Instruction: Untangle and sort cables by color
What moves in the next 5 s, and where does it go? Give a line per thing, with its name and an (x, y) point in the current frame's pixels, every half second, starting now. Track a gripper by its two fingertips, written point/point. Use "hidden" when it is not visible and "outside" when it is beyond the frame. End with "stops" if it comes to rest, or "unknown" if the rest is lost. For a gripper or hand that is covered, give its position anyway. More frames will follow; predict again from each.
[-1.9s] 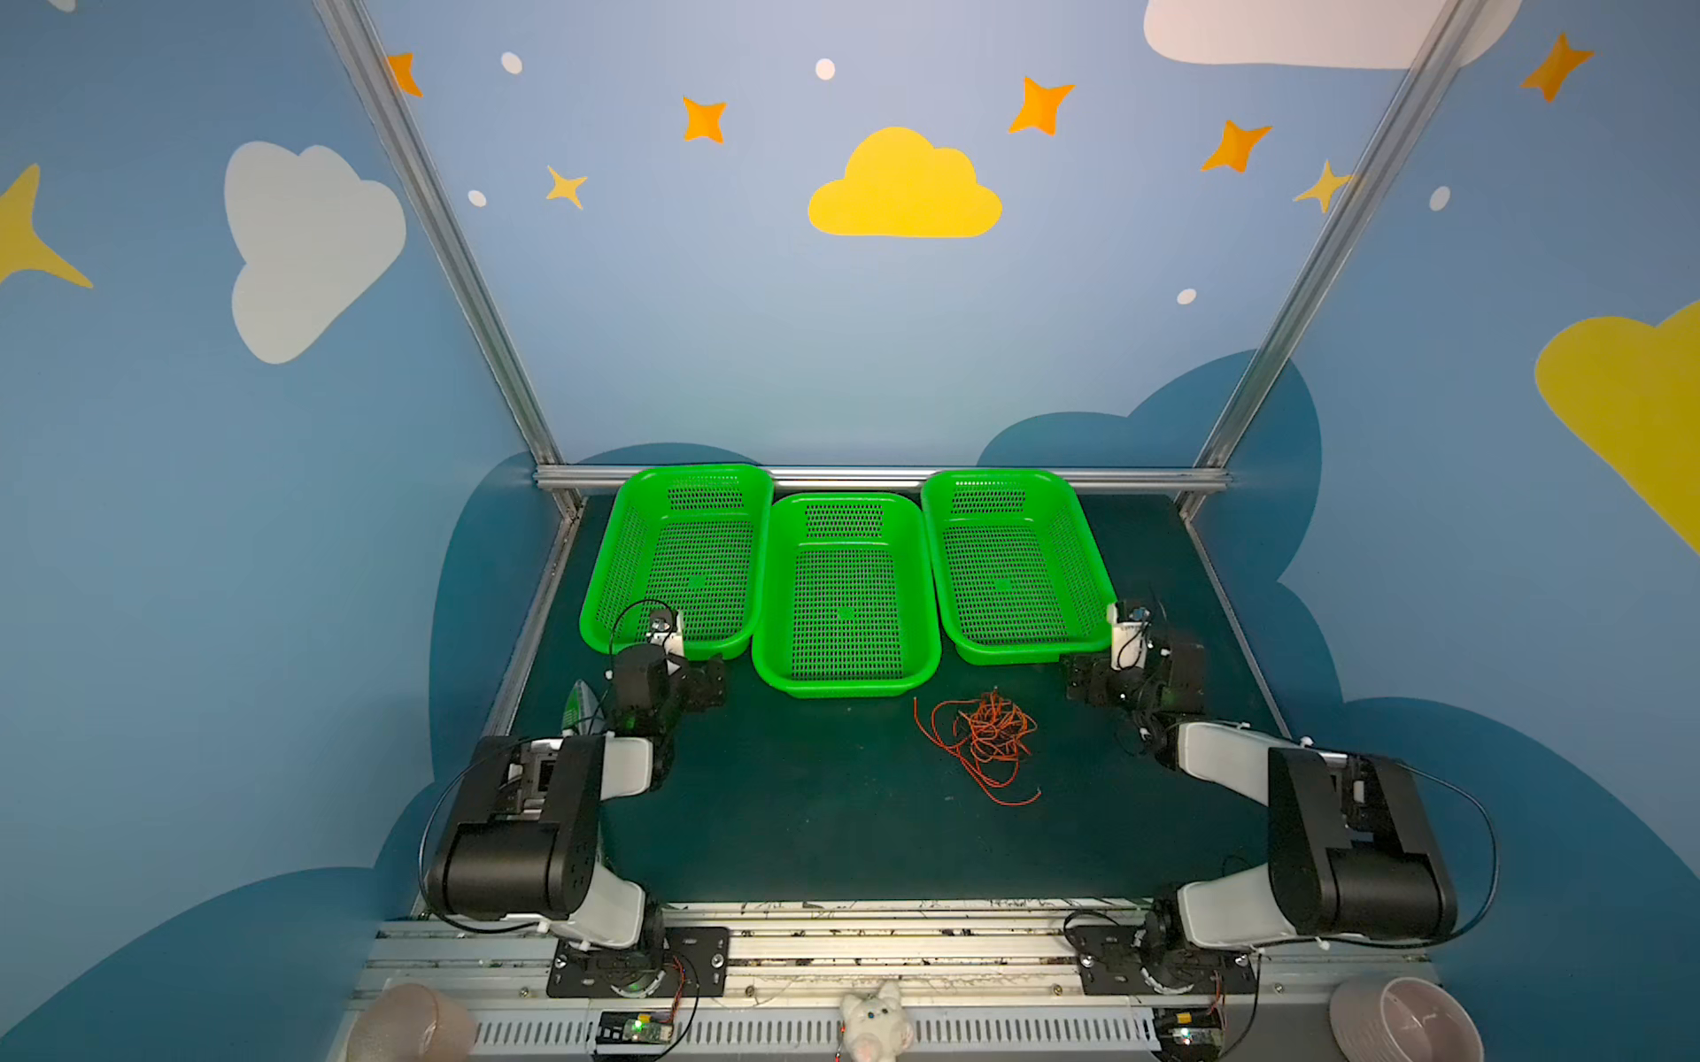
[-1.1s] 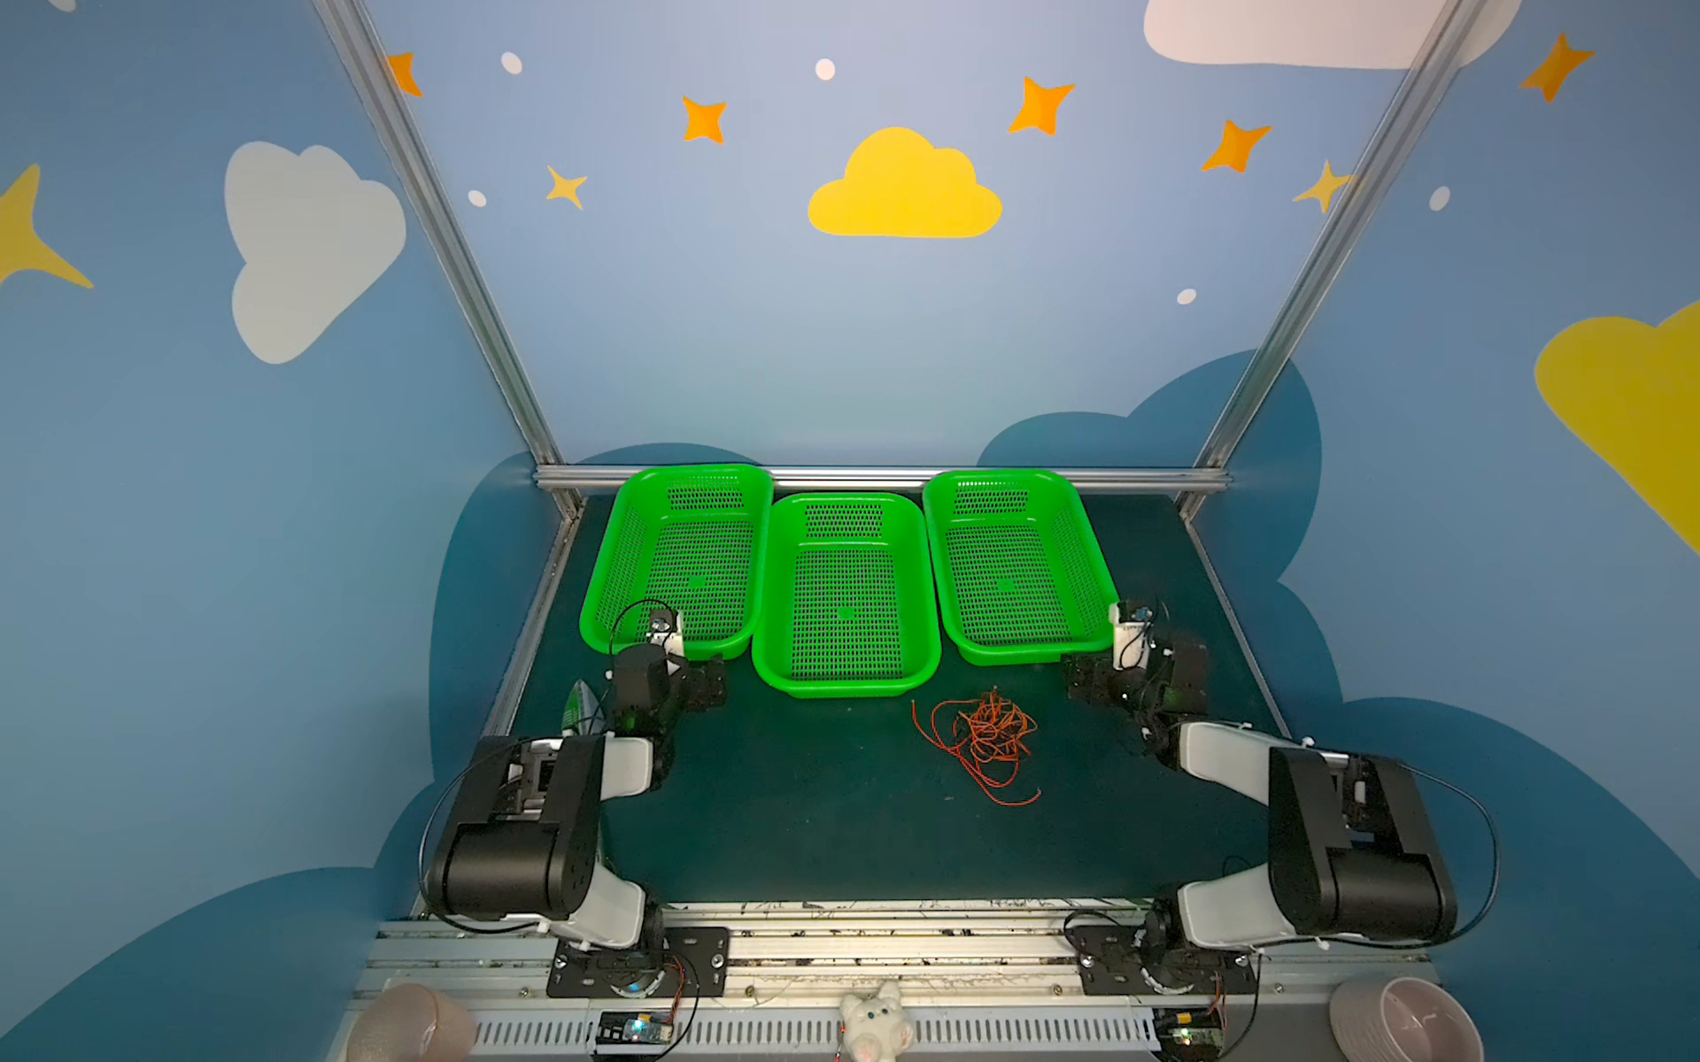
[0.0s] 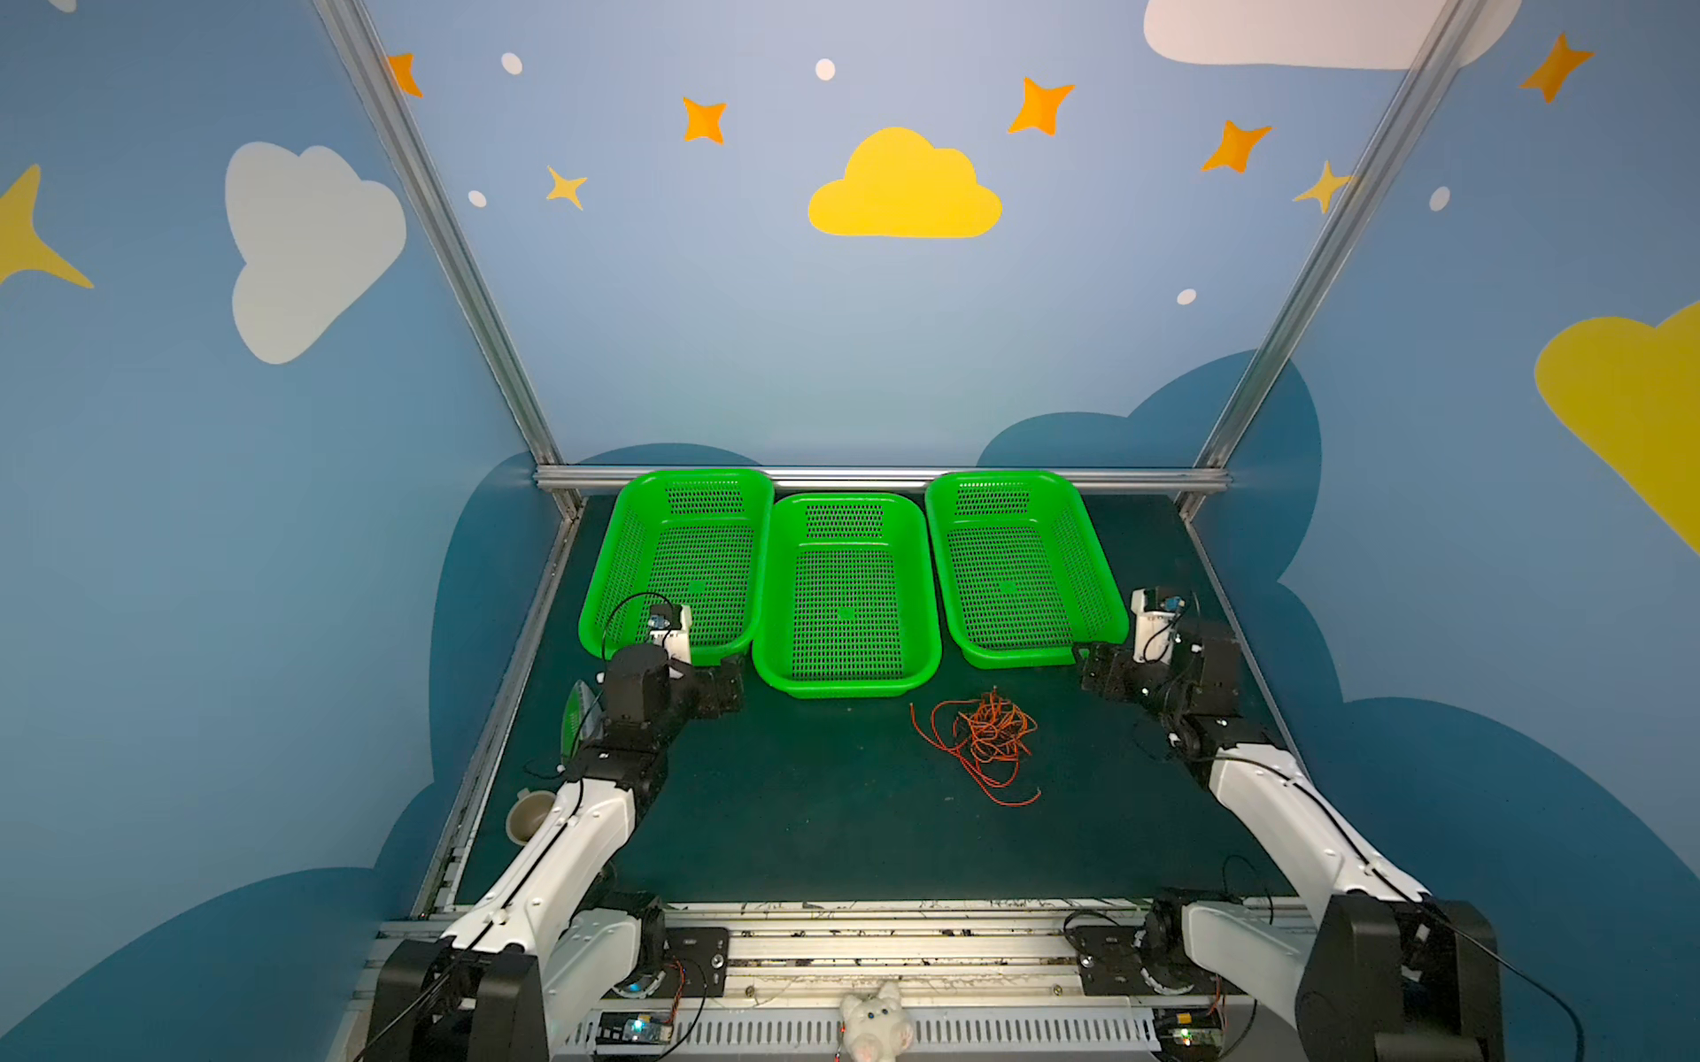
red cable: (985, 743) (985, 743) (982, 745) (971, 743) (976, 732) (989, 721) (991, 717) (974, 726) (958, 735) (947, 736) (956, 697)
red cable: (977, 738) (977, 738) (974, 742) (963, 747) (966, 745) (977, 739) (977, 735) (965, 747) (953, 758) (944, 762) (947, 739)
orange cable: (993, 727) (993, 727) (984, 731) (972, 730) (977, 714) (990, 697) (993, 693) (978, 706) (962, 720) (948, 721) (956, 690)
black cable: (991, 735) (991, 735) (987, 735) (978, 732) (982, 719) (994, 705) (996, 701) (984, 713) (972, 725) (959, 726) (965, 695)
left gripper: (738, 672)/(736, 706) (778, 682)/(770, 725) (841, 715)/(823, 755) (869, 731)/(848, 770) (903, 748)/(875, 786) (941, 760)/(906, 798) (951, 746)/(916, 786) (942, 726)/(915, 759) (933, 706)/(914, 733) (936, 692)/(922, 716) (931, 692)/(907, 731)
right gripper: (1076, 650)/(1081, 688) (1039, 680)/(1044, 722) (995, 691)/(1002, 734) (977, 700)/(984, 725) (990, 695)/(994, 707) (1008, 686)/(1010, 697) (1020, 690)/(1020, 701) (1000, 709)/(1000, 721) (980, 728)/(980, 741) (962, 712)/(968, 733) (953, 653)/(958, 668)

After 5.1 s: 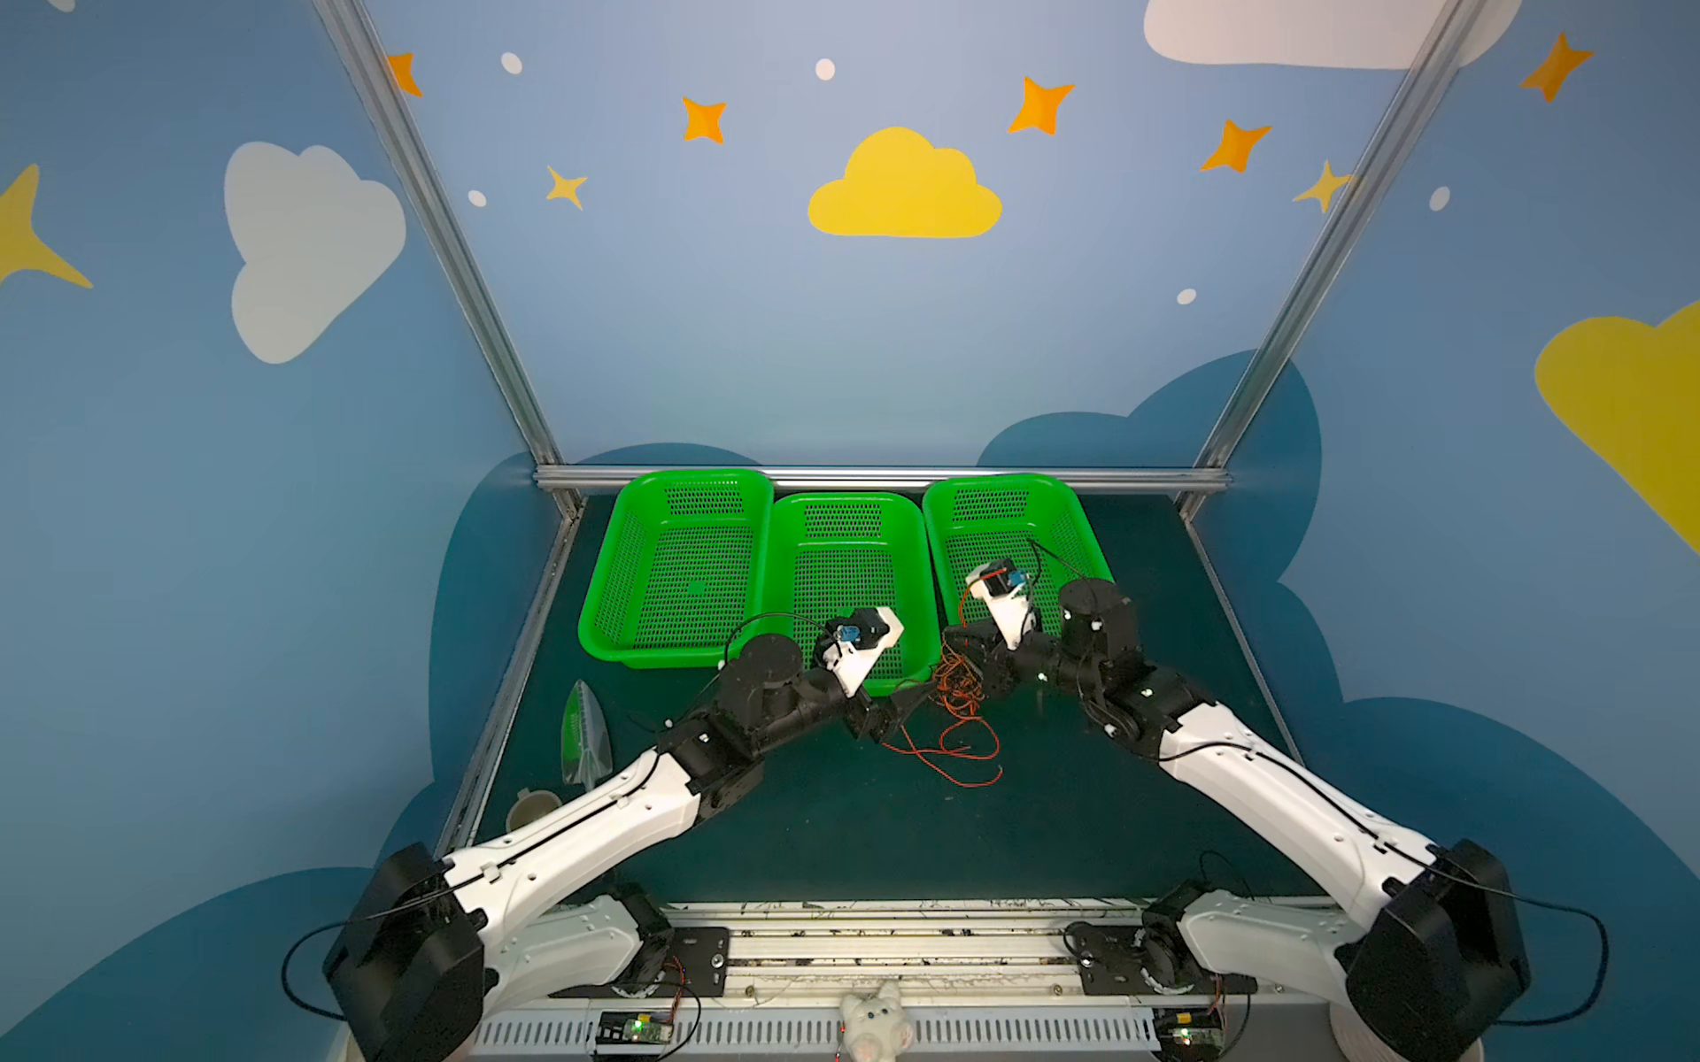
red cable: (959, 688) (962, 664) (960, 661) (949, 647) (937, 637) (943, 645) (949, 650) (955, 646) (954, 632) (947, 599) (936, 558)
red cable: (948, 733) (943, 735) (940, 733) (930, 724) (917, 714) (926, 720) (933, 725) (937, 727) (933, 732) (951, 743) (964, 760)
orange cable: (959, 682) (956, 685) (956, 693) (948, 690) (935, 679) (941, 685) (947, 691) (952, 695) (949, 704) (955, 717) (956, 723)
black cable: (967, 688) (964, 688) (963, 692) (955, 690) (942, 684) (947, 689) (952, 694) (958, 698) (959, 707) (965, 717) (969, 723)
left gripper: (930, 693)/(903, 735) (972, 685)/(946, 725) (979, 670)/(959, 699) (973, 648)/(966, 659) (964, 633)/(959, 641) (970, 637)/(965, 645) (976, 639)/(971, 647) (984, 633)/(979, 641) (990, 600)/(984, 608) (967, 543)/(964, 551) (944, 495)/(941, 503)
right gripper: (951, 640)/(956, 653) (959, 629)/(962, 643) (966, 622)/(970, 648) (982, 630)/(979, 669) (996, 665)/(979, 694) (996, 667)/(975, 696) (994, 669)/(973, 699) (982, 667)/(977, 701) (976, 688)/(977, 707) (981, 708)/(984, 720) (985, 714)/(988, 724)

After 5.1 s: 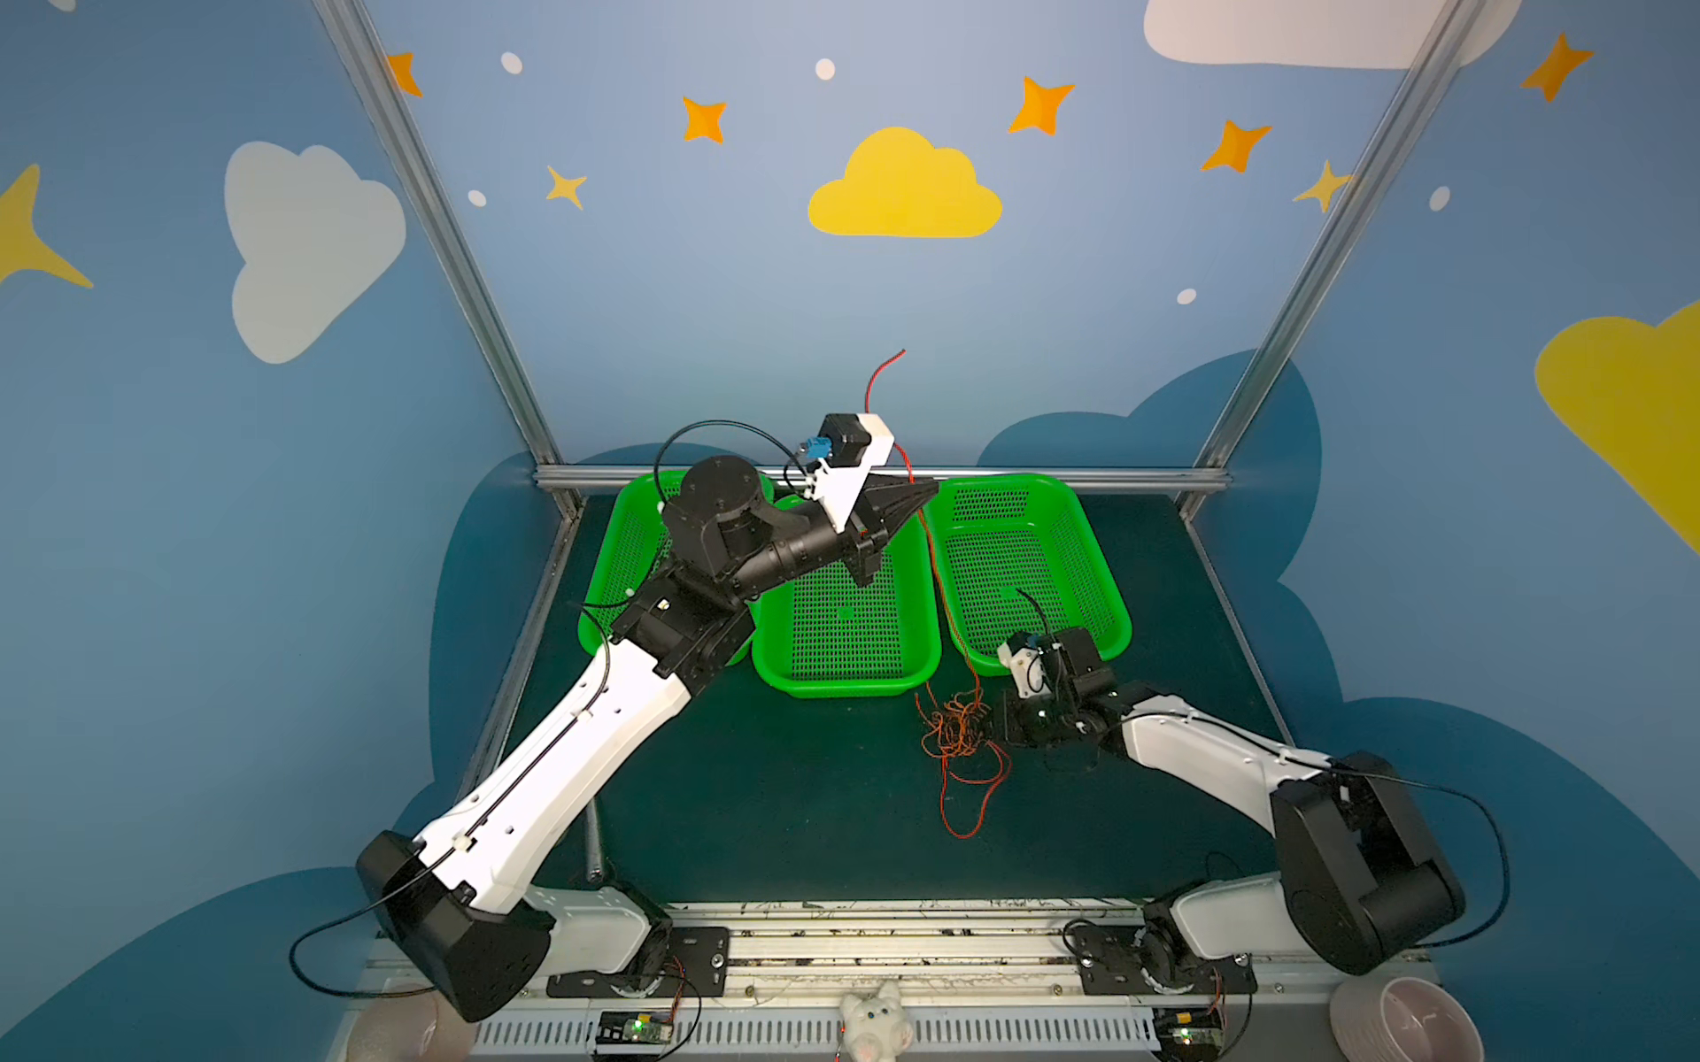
red cable: (932, 547) (919, 505) (908, 441) (859, 378) (805, 329) (821, 317) (837, 304) (849, 455) (847, 579) (834, 605) (834, 605)
left gripper: (938, 483)/(935, 491) (915, 411)/(912, 420) (906, 328)/(903, 339) (876, 285)/(873, 295) (842, 262)/(839, 272) (853, 256)/(850, 267) (864, 250)/(862, 261) (866, 382)/(863, 391) (867, 516)/(863, 525) (876, 561)/(865, 581) (901, 587)/(871, 628)

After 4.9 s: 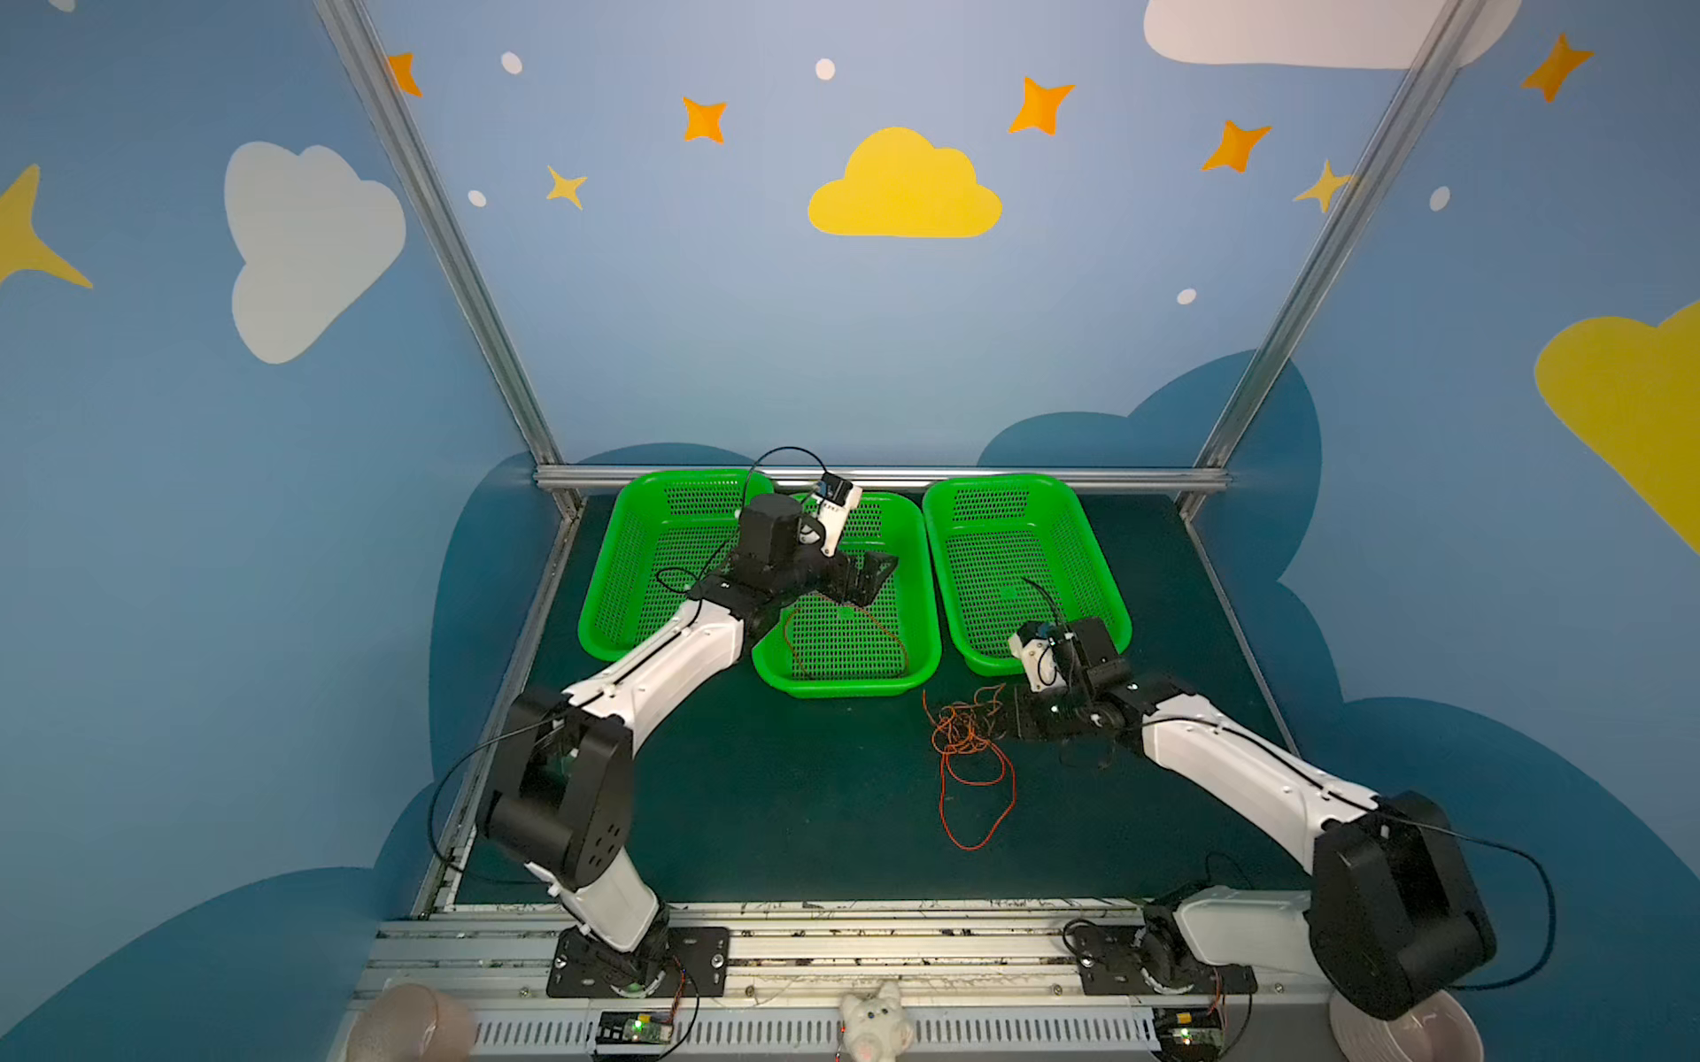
red cable: (972, 775) (972, 775) (974, 775) (975, 756) (980, 722) (975, 696) (980, 696) (978, 684) (956, 678) (916, 652) (845, 590)
orange cable: (967, 730) (964, 730) (960, 726) (976, 687) (991, 640) (991, 621) (991, 619) (1000, 603) (1016, 595) (1033, 601) (1032, 629)
black cable: (980, 725) (975, 727) (968, 723) (982, 688) (993, 645) (991, 629) (991, 627) (1000, 613) (1018, 604) (1033, 605) (1031, 624)
left gripper: (898, 558)/(871, 600) (908, 666)/(869, 706) (906, 671)/(869, 711) (910, 693)/(871, 733) (946, 751)/(900, 783) (977, 749)/(951, 781) (993, 722)/(977, 751) (974, 724)/(966, 742) (921, 719)/(916, 730) (857, 674)/(852, 685) (819, 617)/(813, 628)
right gripper: (1001, 709)/(1004, 720) (980, 714)/(983, 725) (965, 714)/(967, 725) (989, 687)/(992, 697) (1007, 650)/(1009, 661) (1004, 629)/(1004, 640) (1007, 627)/(1007, 637) (1018, 611)/(1018, 622) (1037, 603)/(1037, 614) (1048, 607)/(1048, 618) (1049, 632)/(1049, 643)

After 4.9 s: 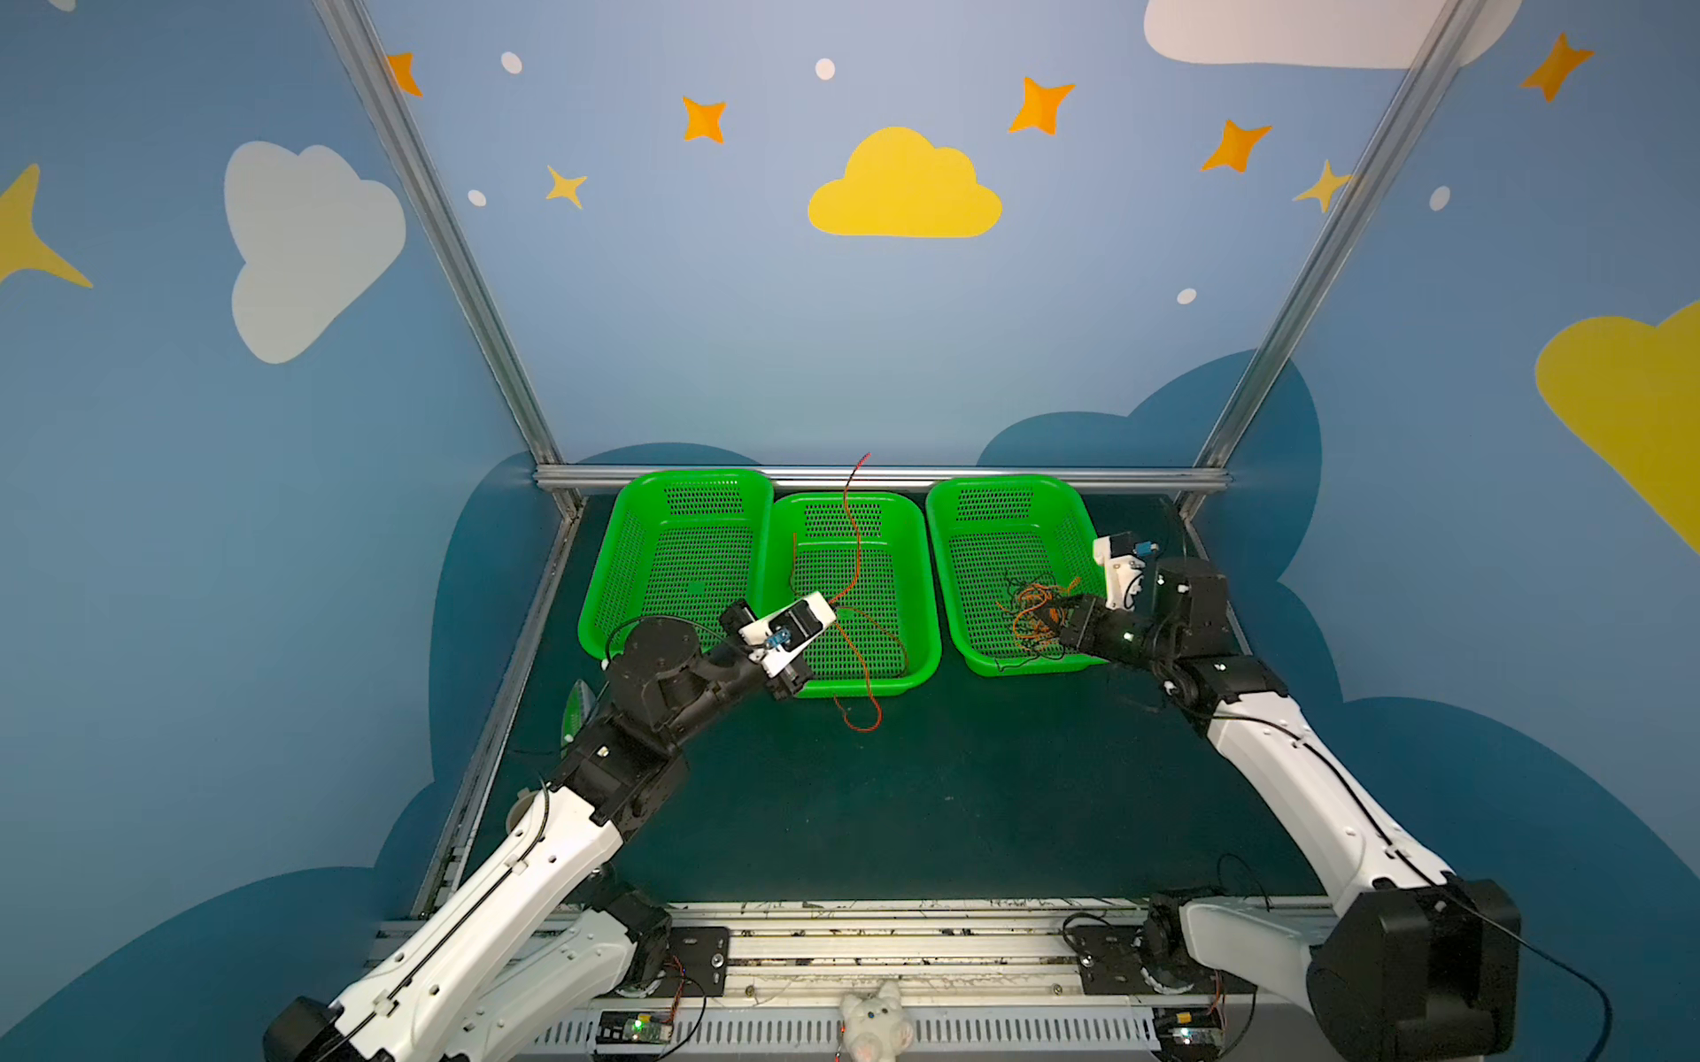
red cable: (855, 600) (805, 550) (776, 539) (821, 454) (826, 579) (831, 613) stops
orange cable: (1039, 616) (1007, 682) (985, 749) (970, 738) (972, 727) (1004, 706) (997, 704) (1002, 676) (999, 661) (1001, 656) (1008, 673)
black cable: (1036, 611) (1012, 680) (991, 743) (977, 735) (980, 727) (1007, 704) (1002, 701) (1003, 677) (996, 664) (999, 661) (1003, 679)
left gripper: (829, 632)/(823, 643) (778, 558)/(773, 568) (752, 470)/(749, 481) (797, 417)/(794, 427) (826, 544)/(823, 555) (861, 576)/(831, 619) (907, 649)/(865, 687) (944, 728)/(897, 757) (980, 746)/(940, 783) (996, 714)/(964, 762) (987, 708)/(973, 733)
right gripper: (1055, 619)/(1055, 629) (1028, 688)/(1028, 698) (1007, 751)/(1009, 762) (985, 727)/(988, 738) (985, 714)/(988, 725) (1012, 690)/(1015, 701) (1012, 690)/(1015, 701) (1020, 664)/(1021, 675) (1020, 650)/(1020, 661) (1023, 650)/(1023, 661) (1027, 666)/(1027, 677)

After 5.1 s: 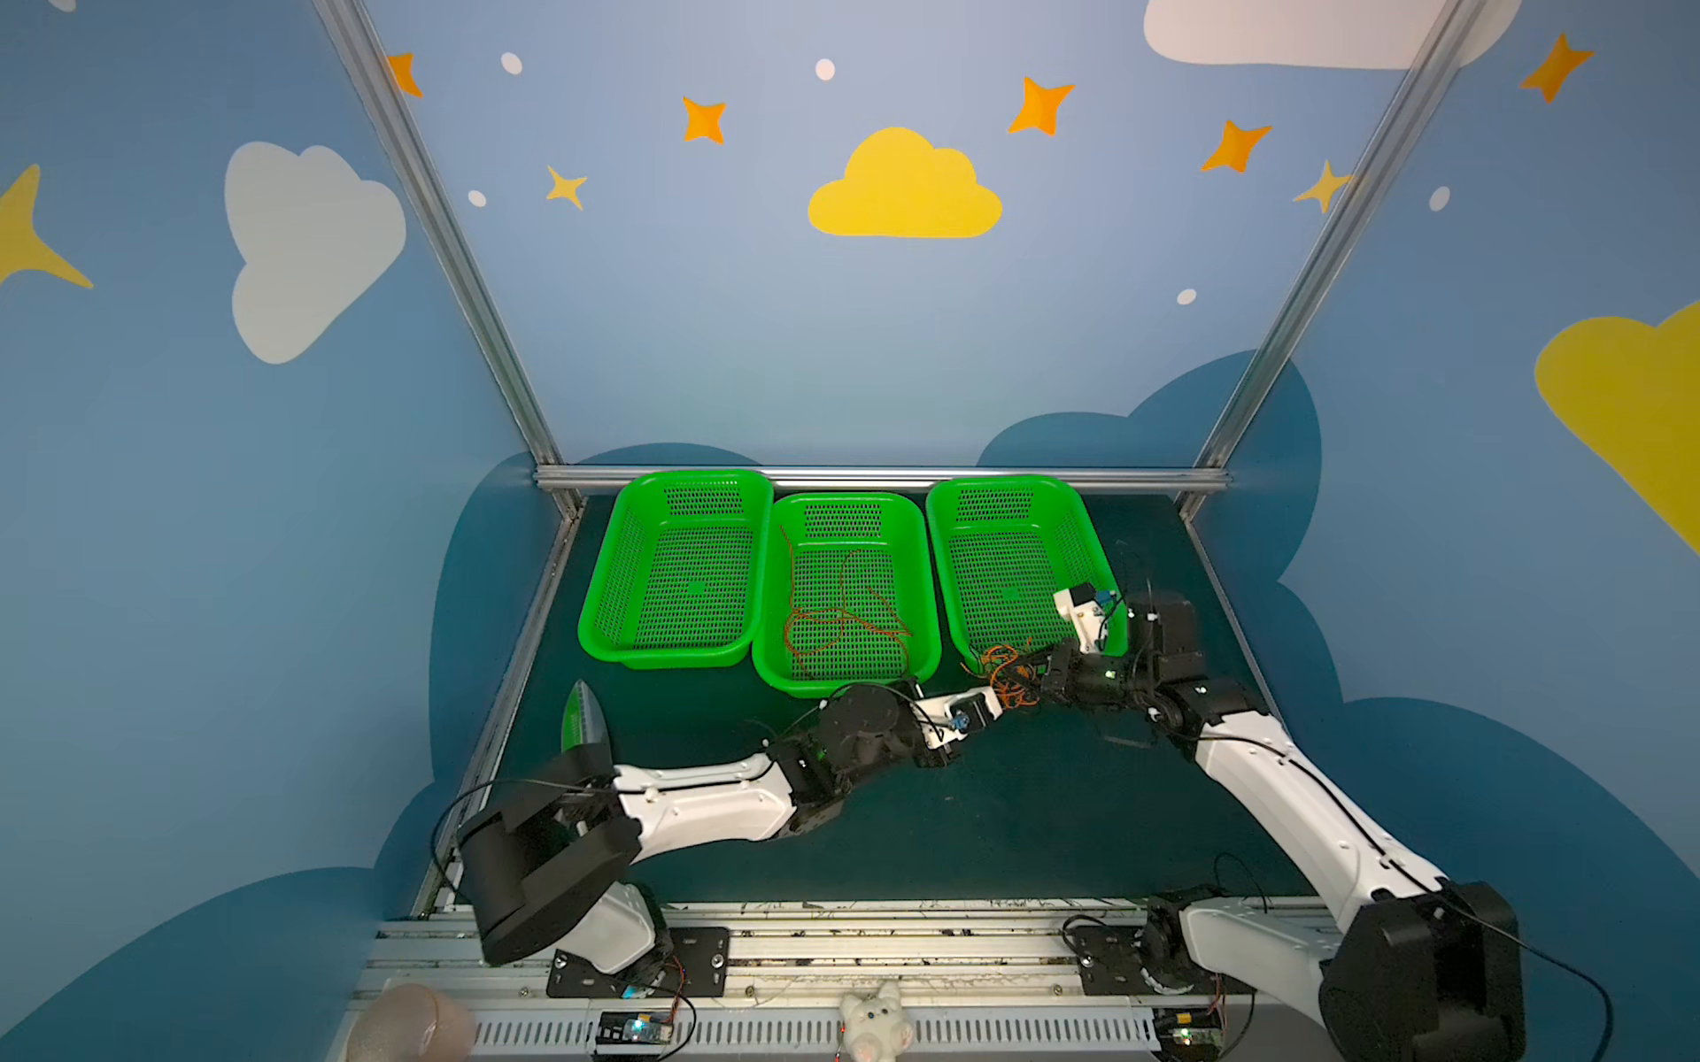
orange cable: (1009, 677) (1014, 728) (992, 743) (967, 757) (956, 765) (952, 758) (953, 759) (952, 760) (950, 755) stops
black cable: (1004, 682) (1004, 722) (988, 734) (971, 740) (963, 739) (963, 721) (966, 689) (969, 645) (974, 601) (980, 566) (982, 569)
left gripper: (985, 706)/(975, 727) (957, 706)/(951, 719) (960, 703)/(955, 713) (969, 696)/(964, 707) (982, 677)/(976, 688) (993, 638)/(989, 648) (986, 574)/(985, 585) (984, 504)/(982, 514) (987, 447)/(985, 458) (993, 425)/(993, 435) (992, 454)/(990, 465)
right gripper: (1028, 669)/(1028, 680) (1035, 709)/(1037, 724) (1020, 719)/(1028, 742) (998, 718)/(1008, 749) (980, 731)/(991, 763) (975, 734)/(984, 760) (971, 737)/(978, 752) (970, 741)/(975, 751) (965, 737)/(970, 750) (967, 717)/(975, 741) (974, 693)/(968, 722)

